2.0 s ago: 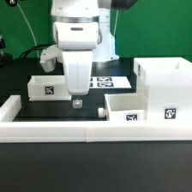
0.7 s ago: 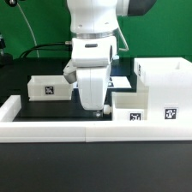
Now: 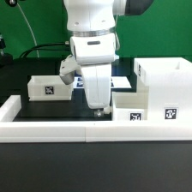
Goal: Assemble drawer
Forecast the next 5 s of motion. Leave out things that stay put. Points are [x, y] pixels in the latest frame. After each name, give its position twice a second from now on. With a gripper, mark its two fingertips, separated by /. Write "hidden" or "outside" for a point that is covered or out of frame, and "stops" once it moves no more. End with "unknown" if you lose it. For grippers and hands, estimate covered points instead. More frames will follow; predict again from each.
white drawer cabinet housing: [165, 91] [164, 91] [159, 92] [153, 92] [148, 92] [148, 92] [148, 92] [152, 92] [156, 92] stops
white drawer with knob: [134, 109] [143, 109] [140, 109] [133, 109] [128, 109] [128, 109] [130, 109] [139, 109] [146, 109] stops
gripper: [99, 115]/[96, 101] [118, 115]/[116, 101] [116, 115]/[115, 100] [101, 114]/[103, 99] [97, 122]/[100, 107] [87, 117]/[91, 103] [86, 111]/[91, 99] [101, 111]/[105, 98] [110, 110]/[113, 98] [83, 102]/[91, 91] [55, 84]/[68, 77]

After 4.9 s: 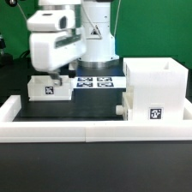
white drawer with knob: [50, 88] [50, 88] [50, 88] [50, 88] [50, 88] [50, 88] [50, 88] [50, 88] [50, 88] [52, 87] [56, 84]
gripper: [63, 87]/[74, 79] [48, 82]/[63, 76] [44, 82]/[66, 77] [49, 80]/[76, 78] [51, 80]/[77, 78] [52, 81]/[78, 80] [53, 90]/[78, 89] [61, 90]/[78, 89] [68, 90]/[70, 90] [68, 90]/[70, 90] [74, 86]/[75, 85]

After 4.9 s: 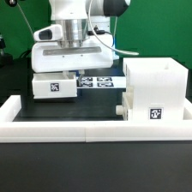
white drawer with knob: [55, 85] [60, 82] [65, 87] [68, 89] [74, 89] [78, 89] [79, 88] [78, 86] [79, 84] [87, 86] [88, 88]
gripper: [72, 87]/[74, 87] [77, 82]/[79, 81] [77, 86]/[78, 86] [81, 88]/[82, 88] [80, 88]/[81, 88] [81, 88]/[81, 87] [80, 87]/[81, 86] [78, 82]/[78, 82] [77, 82]/[78, 82] [85, 82]/[85, 82] [86, 84]/[86, 83]

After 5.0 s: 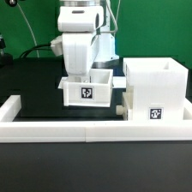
white drawer cabinet housing: [156, 92] [156, 92] [156, 91] [156, 91] [157, 91] [163, 91] stops
white drawer with knob: [146, 109] [146, 109] [147, 109] [147, 109] [147, 109] [153, 109] stops
white drawer with knob: [88, 88] [101, 87] [101, 88] [101, 89] [102, 89] [111, 89] [111, 90] [111, 90] [111, 91] [111, 90] [109, 88]
gripper: [86, 84]/[86, 83] [97, 85]/[97, 84] [97, 85]/[97, 84] [97, 87]/[97, 87] [97, 88]/[97, 88] [106, 87]/[106, 87] [107, 87]/[107, 87] [107, 87]/[107, 87] [107, 88]/[107, 87] [106, 88]/[106, 87] [106, 84]/[106, 83]

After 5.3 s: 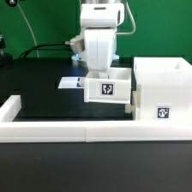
white drawer with knob: [108, 85] [111, 87] [114, 89] [115, 89] [119, 89] [122, 89] [122, 89] [122, 89] [121, 89] [120, 89] [122, 88]
gripper: [104, 82]/[104, 82] [107, 85]/[107, 84] [109, 87]/[109, 86] [110, 87]/[110, 86] [116, 87]/[116, 86] [116, 87]/[116, 86] [115, 87]/[115, 86] [115, 87]/[115, 86] [114, 87]/[114, 86] [111, 87]/[111, 86] [114, 86]/[114, 86]

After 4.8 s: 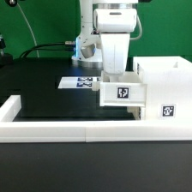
white drawer with knob: [122, 88] [122, 88] [122, 88] [122, 89] [121, 89] [121, 89] [121, 89] [122, 89] [124, 89] [128, 89] [132, 89]
gripper: [113, 86]/[113, 86] [114, 87]/[114, 86] [114, 87]/[113, 86] [112, 87]/[112, 86] [112, 87]/[112, 86] [111, 87]/[111, 86] [110, 87]/[110, 87] [110, 87]/[110, 86] [111, 87]/[111, 86] [121, 86]/[121, 85] [122, 86]/[121, 83]

